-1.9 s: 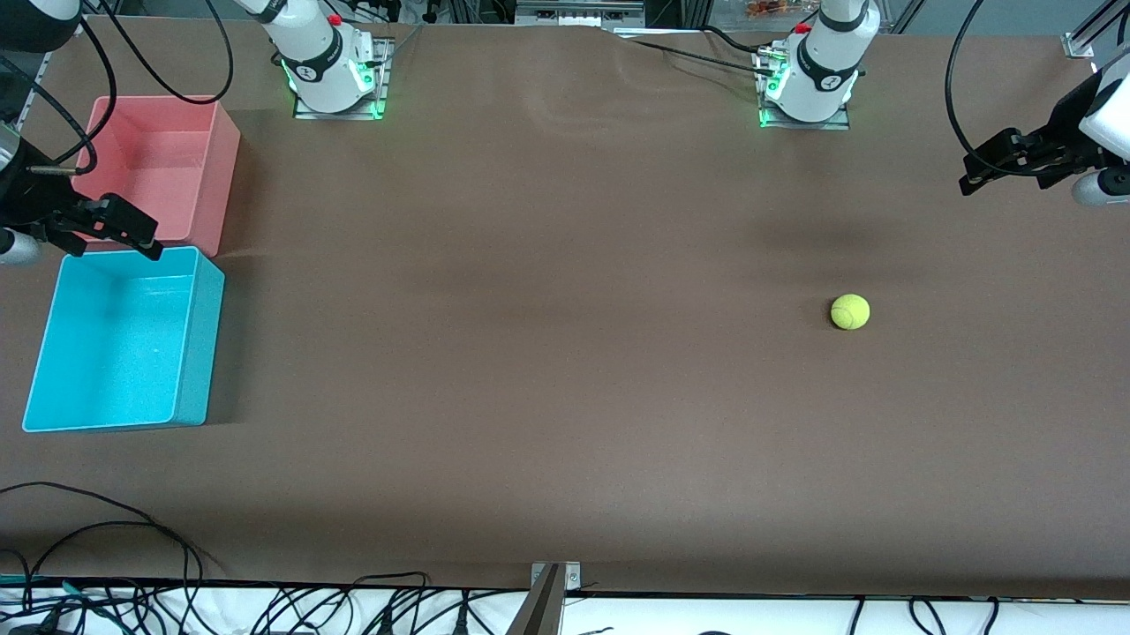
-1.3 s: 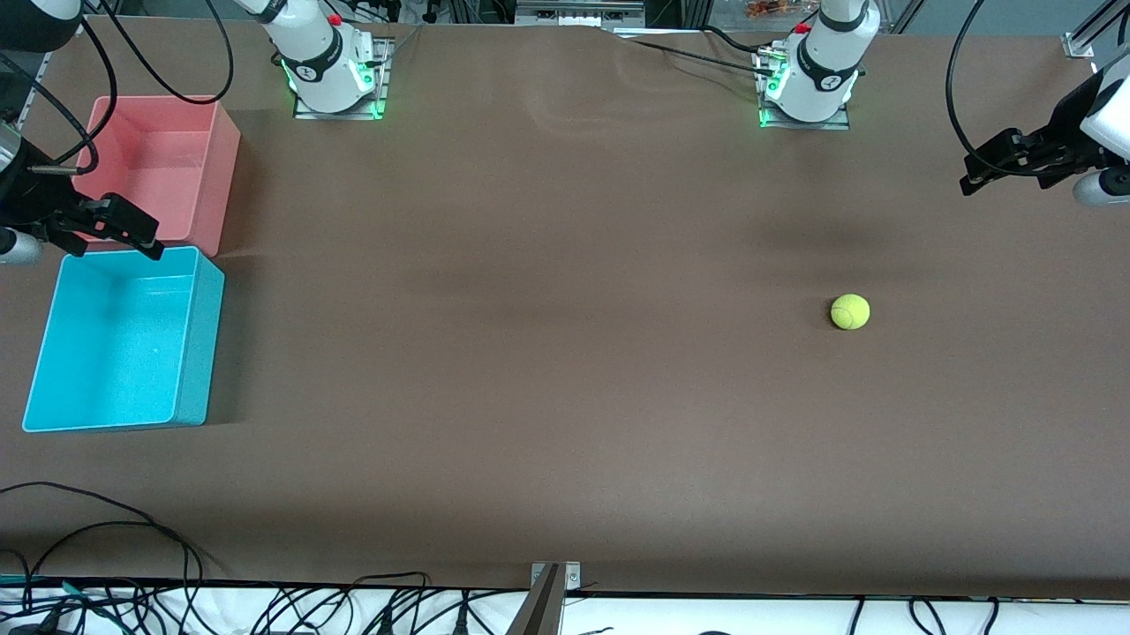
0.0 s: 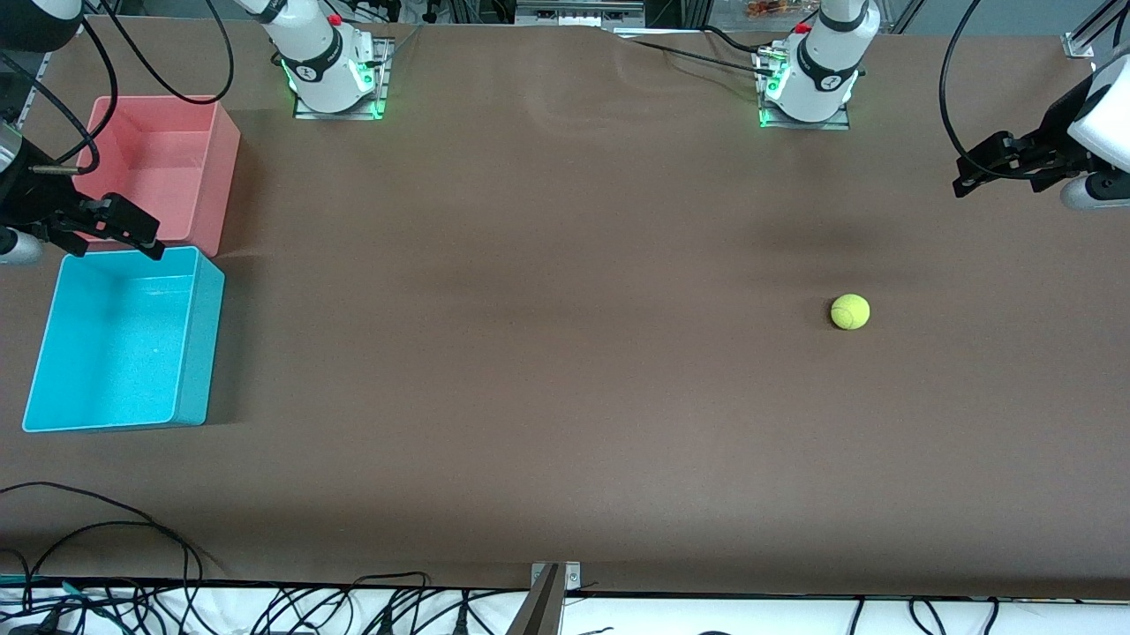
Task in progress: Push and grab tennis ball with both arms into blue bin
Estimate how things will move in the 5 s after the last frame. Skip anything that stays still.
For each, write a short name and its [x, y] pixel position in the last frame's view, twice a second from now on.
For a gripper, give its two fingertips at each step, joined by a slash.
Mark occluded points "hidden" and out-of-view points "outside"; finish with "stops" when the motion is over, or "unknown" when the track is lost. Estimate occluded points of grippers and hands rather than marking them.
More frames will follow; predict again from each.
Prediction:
robot's left gripper: [959, 188]/[1029, 184] [958, 193]/[1028, 189] [946, 215]/[1012, 211] [940, 238]/[1001, 231] [920, 247]/[978, 240] [900, 268]/[953, 261] [889, 270]/[944, 271] [883, 274]/[918, 288] [919, 280]/[920, 281] [913, 285]/[913, 286] [896, 300]/[896, 300]

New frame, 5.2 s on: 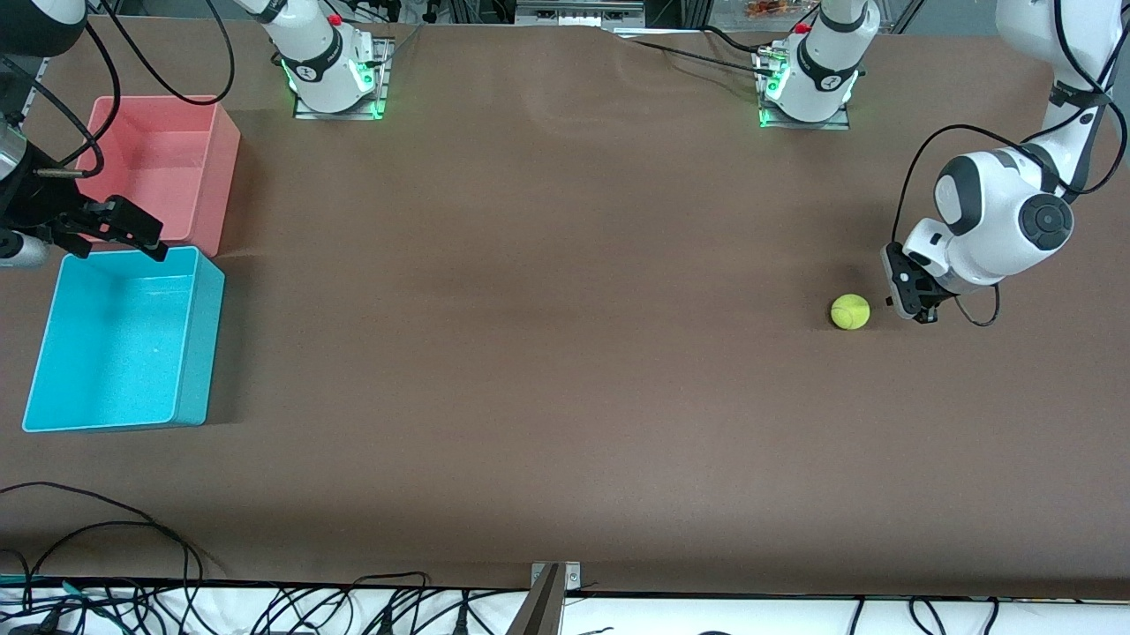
yellow tennis ball: [849, 312] [849, 312] [842, 314] [789, 325] [668, 352] [551, 378] [445, 403] [360, 424] [276, 444] [217, 461] [169, 479]
robot's left gripper: [891, 302]/[891, 302] [882, 305]/[882, 306] [873, 307]/[873, 308] [817, 319]/[817, 319] [788, 328]/[790, 332] [818, 318]/[839, 350] [851, 294]/[886, 336] [859, 292]/[902, 332] [869, 291]/[917, 328] [890, 283]/[941, 319] [894, 282]/[947, 316]
robot's right gripper: [89, 252]/[159, 255] [93, 251]/[163, 254] [95, 251]/[164, 253] [94, 250]/[164, 253] [94, 249]/[164, 250] [112, 257]/[181, 258] [151, 287]/[216, 286] [193, 340]/[254, 330] [194, 399]/[251, 379] [167, 442]/[222, 415] [155, 471]/[207, 437]

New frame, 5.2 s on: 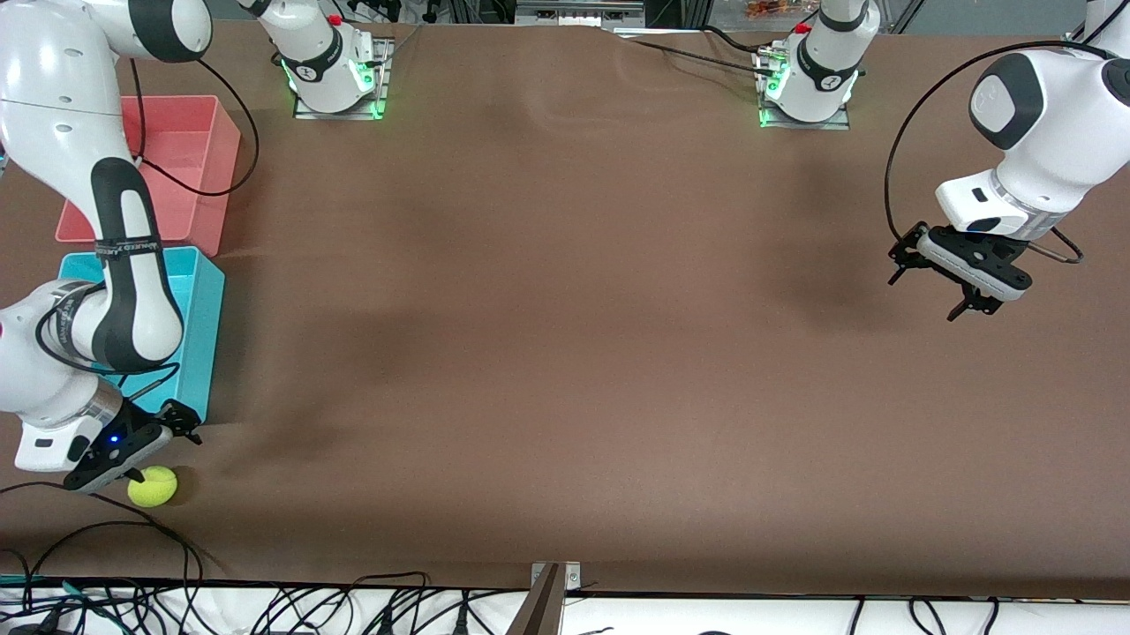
yellow tennis ball: [152, 485] [132, 489] stops
blue plastic bin: [125, 339] [124, 337] [120, 333] [114, 327] [108, 322] stops
robot's left gripper: [895, 282]/[948, 315] [899, 278]/[955, 308] [898, 278]/[954, 308] [898, 278]/[954, 308] [898, 278]/[954, 308] [898, 278]/[954, 308] [898, 278]/[954, 307] [924, 262]/[981, 292] [945, 237]/[1005, 268] [980, 198]/[1046, 223] [984, 164]/[1055, 177]
robot's right gripper: [143, 476]/[195, 441] [122, 467]/[172, 430] [104, 455]/[154, 419] [101, 454]/[151, 418] [106, 492]/[158, 454] [94, 497]/[148, 461] [84, 502]/[138, 466] [107, 497]/[154, 464] [116, 499]/[151, 473] [111, 508]/[148, 481] [112, 498]/[152, 473]

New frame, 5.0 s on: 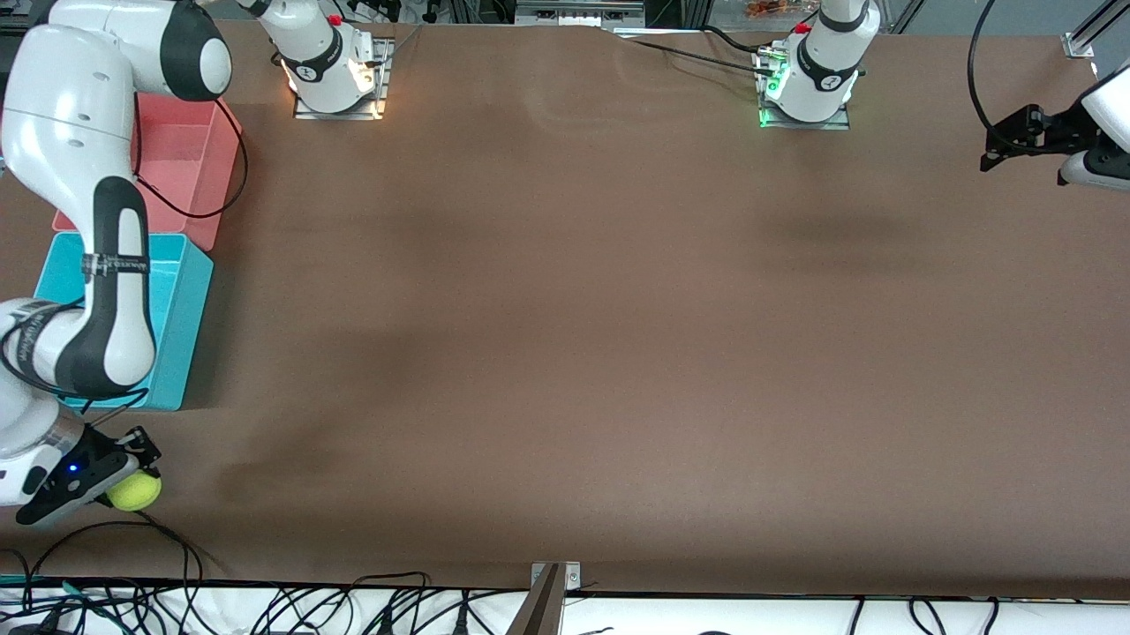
yellow tennis ball: [134, 489] [98, 449] [109, 399] [120, 350] [130, 312] stops
robot's left gripper: [985, 165]/[1055, 179] [956, 143]/[1028, 147] [949, 167]/[1021, 172] [929, 184]/[1000, 192] [934, 184]/[1007, 192] stops
robot's right gripper: [113, 500]/[153, 474] [76, 458]/[118, 433] [71, 377]/[107, 354] [84, 332]/[113, 311] [122, 319]/[147, 301] [124, 316]/[148, 299] [103, 329]/[142, 302] [65, 348]/[114, 315] [58, 350]/[118, 323] [64, 303]/[132, 286] [66, 256]/[138, 246]

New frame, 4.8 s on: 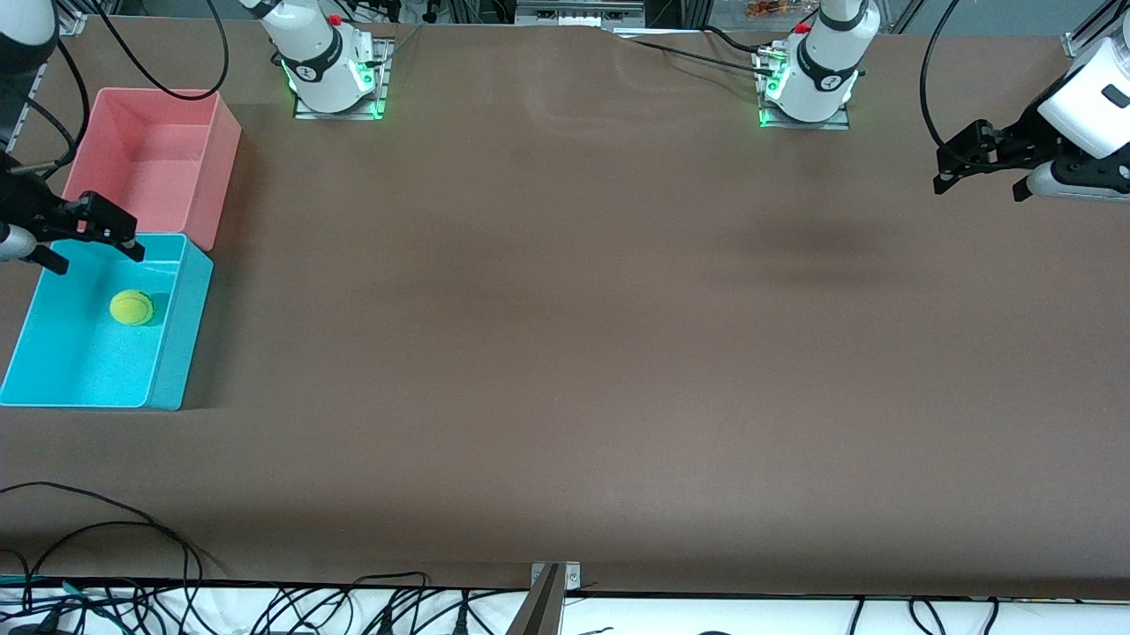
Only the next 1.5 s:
robot's right gripper: [68, 269]/[138, 257] [58, 245]/[130, 238] [54, 221]/[127, 221] [51, 216]/[124, 215]

